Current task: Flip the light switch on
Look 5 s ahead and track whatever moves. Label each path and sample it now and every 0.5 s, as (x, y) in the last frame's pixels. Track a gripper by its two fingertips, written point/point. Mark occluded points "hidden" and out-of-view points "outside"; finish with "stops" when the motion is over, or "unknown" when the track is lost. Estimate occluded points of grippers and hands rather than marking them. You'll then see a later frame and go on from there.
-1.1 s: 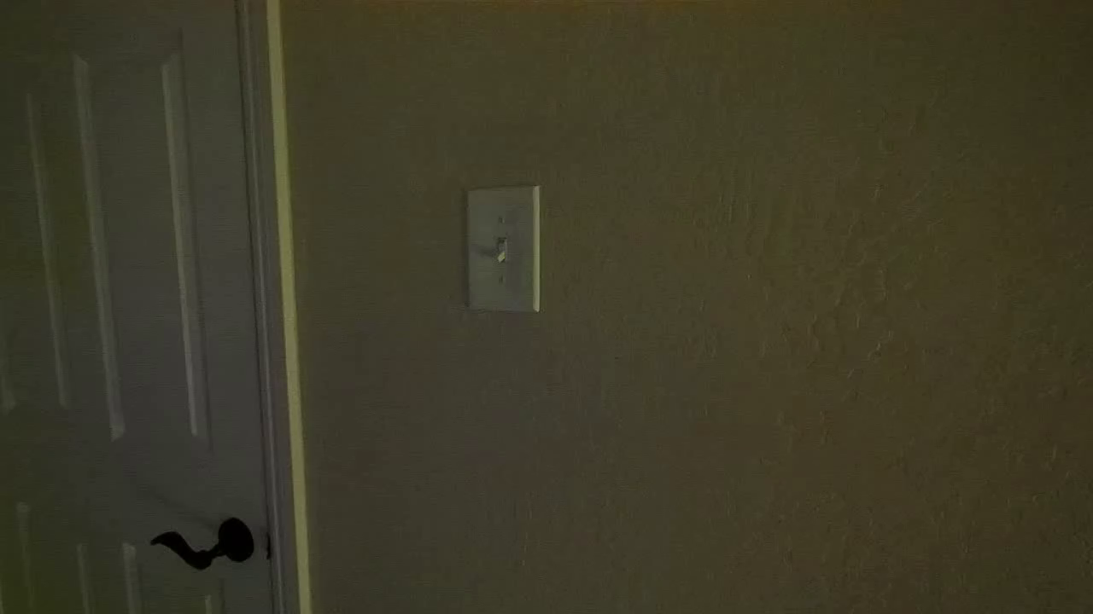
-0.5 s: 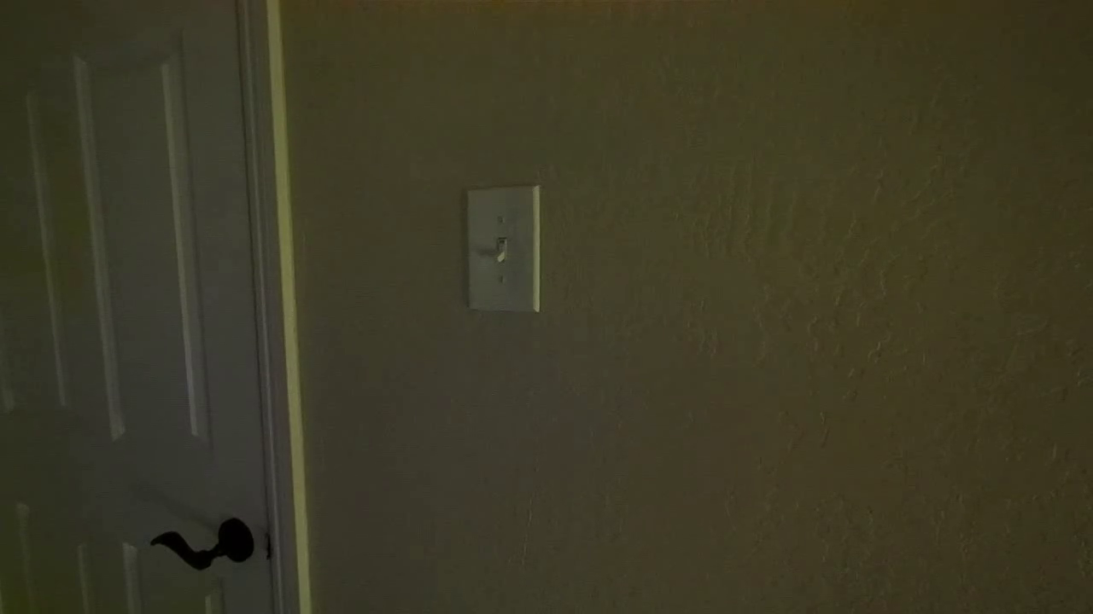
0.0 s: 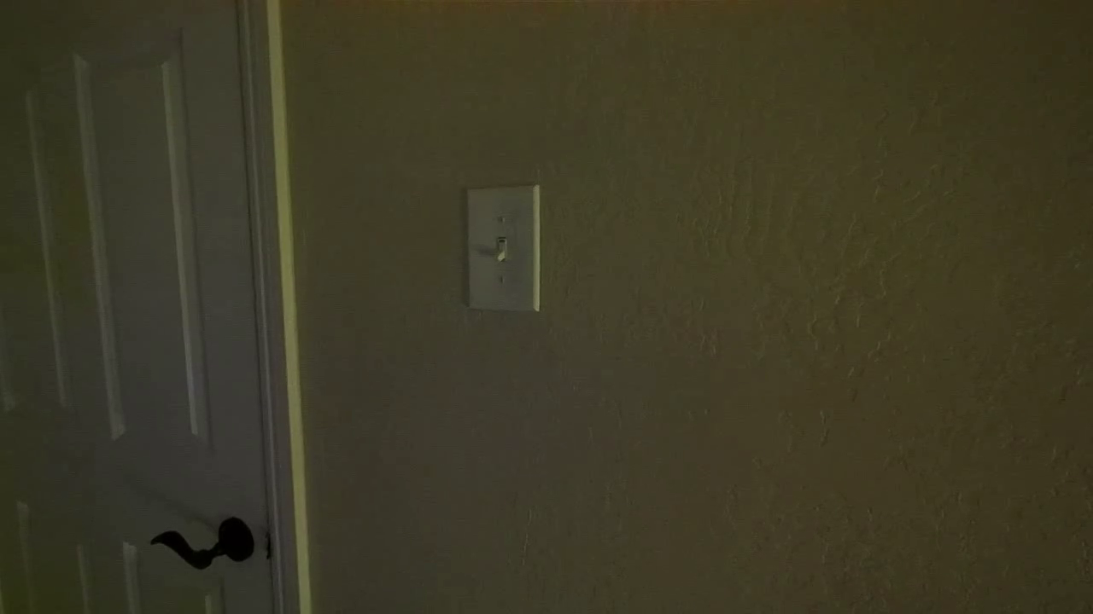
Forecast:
gripper: outside (200, 300)/(108, 290) (306, 285)/(217, 279) (307, 282)/(218, 277) (309, 289)/(220, 283) (357, 283)/(272, 280) (421, 285)/(350, 280) (469, 305)/(436, 303) (501, 289)/(499, 289) (515, 262)/(511, 262) (521, 263)/(517, 264)

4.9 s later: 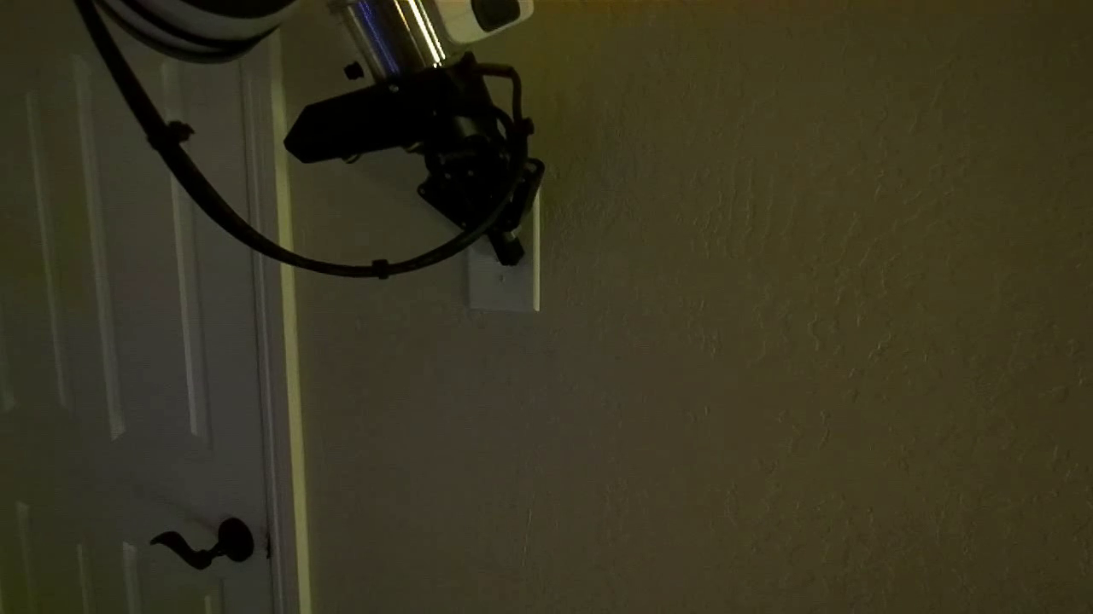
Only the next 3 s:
gripper: (518, 262)/(514, 262) (519, 277)/(515, 277) (495, 288)/(491, 288) (492, 270)/(488, 270) (491, 254)/(487, 255) (450, 287)/(446, 286) (357, 336)/(353, 335)

